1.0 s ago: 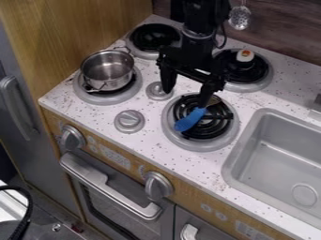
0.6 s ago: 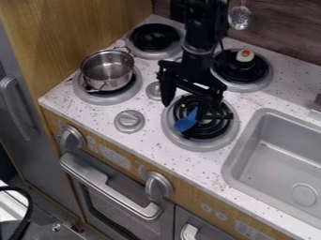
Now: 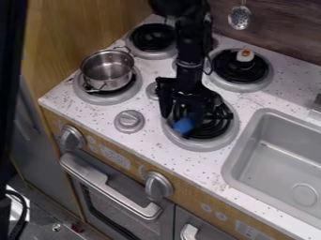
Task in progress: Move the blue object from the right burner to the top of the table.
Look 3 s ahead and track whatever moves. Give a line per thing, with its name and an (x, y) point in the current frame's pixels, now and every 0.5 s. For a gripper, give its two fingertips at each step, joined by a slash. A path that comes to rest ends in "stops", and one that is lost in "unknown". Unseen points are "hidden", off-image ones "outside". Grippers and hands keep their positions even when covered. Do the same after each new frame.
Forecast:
blue-handled spoon: (197, 114) (193, 108) (202, 99) (205, 55) (182, 54) (170, 56) (157, 58)
black robot gripper: (165, 117)/(194, 128) (167, 117)/(186, 124) (181, 107)/(191, 112) (186, 59)/(195, 63) (162, 60)/(174, 64) (148, 69)/(167, 73) (133, 77)/(160, 81)

